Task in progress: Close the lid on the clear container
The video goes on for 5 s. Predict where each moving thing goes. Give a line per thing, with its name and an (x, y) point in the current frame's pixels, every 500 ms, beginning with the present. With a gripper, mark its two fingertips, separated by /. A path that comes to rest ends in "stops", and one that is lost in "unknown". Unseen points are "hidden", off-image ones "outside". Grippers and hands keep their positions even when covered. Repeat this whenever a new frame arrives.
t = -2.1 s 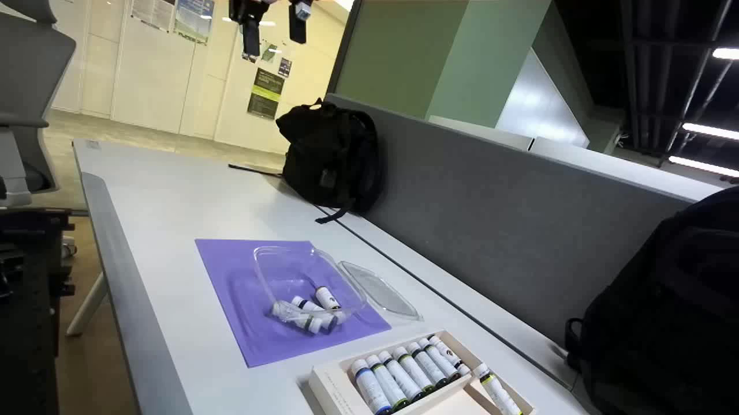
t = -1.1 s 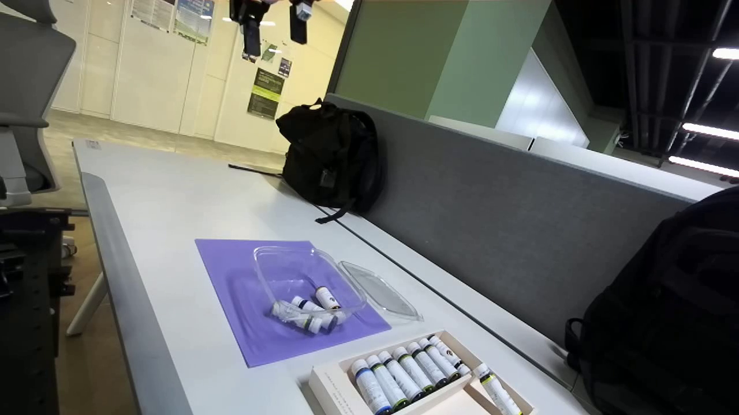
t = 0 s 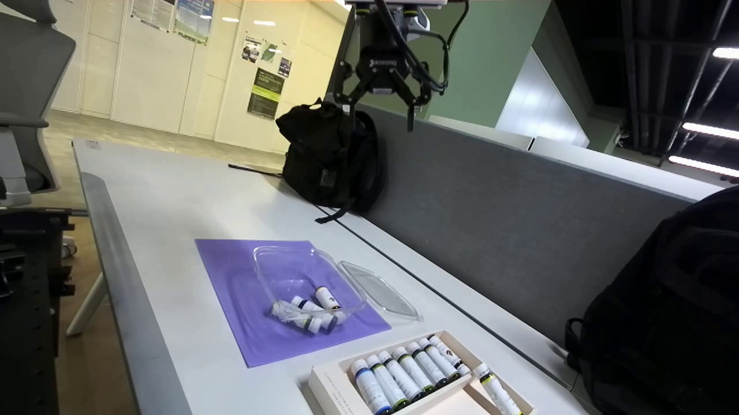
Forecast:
gripper: (409, 130)/(356, 130) (409, 123)/(355, 123) (410, 125)/(357, 125) (435, 158)/(391, 159) (404, 208)/(382, 208) (368, 233)/(366, 233) (365, 238)/(365, 238) (355, 250)/(355, 250) (344, 262)/(344, 262) (345, 266)/(345, 265) (352, 268)/(352, 268)

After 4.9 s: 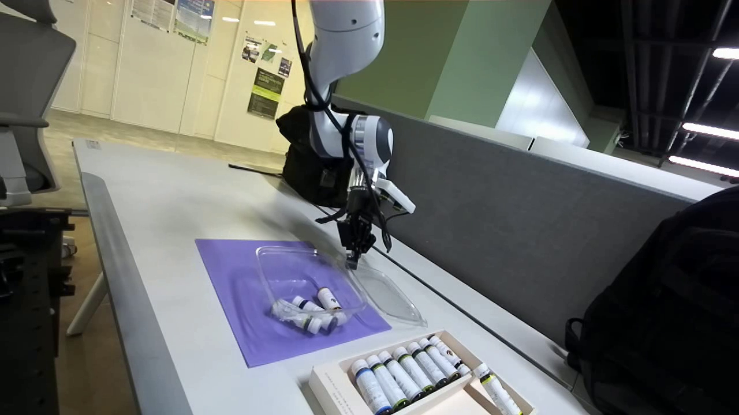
clear hinged lid: (383, 293) (391, 294) (399, 295) (402, 292) (405, 288) (406, 289) (408, 287) (409, 296) (411, 304) (412, 311) (412, 311)
clear plastic container with tubes: (304, 289) (308, 288) (312, 287) (317, 285) (321, 284) (321, 283) (319, 283) (317, 287) (315, 291) stops
gripper: (351, 269)/(351, 269) (357, 264)/(357, 264) (371, 264)/(371, 264) (385, 263)/(384, 263) (397, 264)/(397, 264) (410, 269)/(410, 269) (412, 260)/(412, 260) (409, 253)/(409, 253) (390, 252)/(390, 251) (355, 244)/(355, 244) (367, 242)/(367, 242)

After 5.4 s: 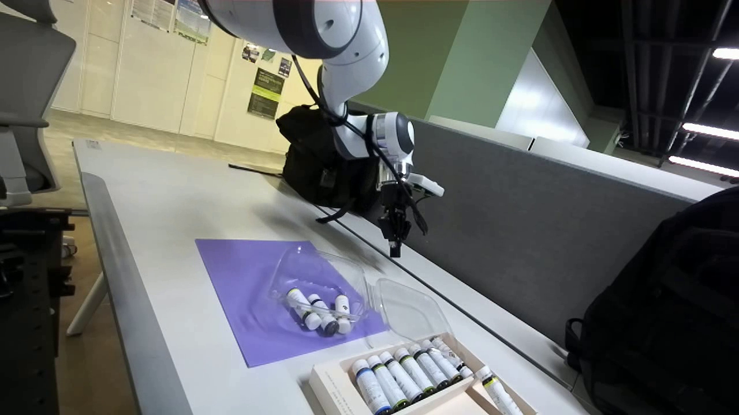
clear hinged lid: (412, 311) (412, 312) (413, 311) (431, 303) (393, 296) (351, 289) (320, 285) stops
gripper: (395, 257)/(395, 257) (402, 285)/(402, 285) (401, 297)/(401, 297) (401, 284)/(400, 283) (386, 262)/(386, 262) (362, 259)/(361, 258) (349, 253)/(348, 253) (328, 219)/(328, 219) (312, 216)/(312, 216) (297, 233)/(297, 232) (312, 261)/(312, 260)

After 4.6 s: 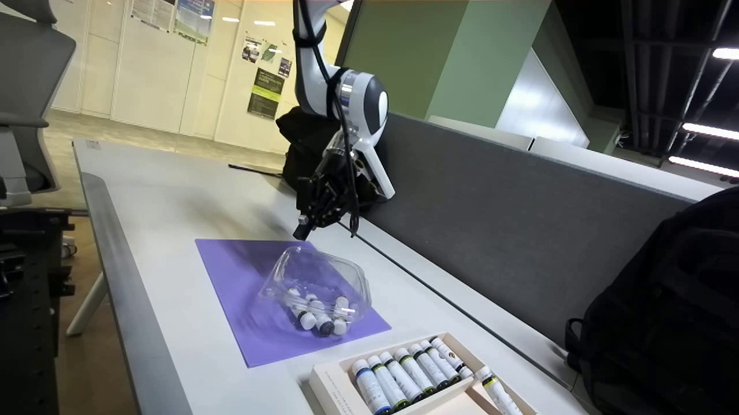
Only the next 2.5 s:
gripper: (299, 239)/(299, 238) (314, 264)/(314, 264) (326, 269)/(326, 269) (329, 265)/(328, 265) (343, 248)/(343, 248) (355, 233)/(339, 233)

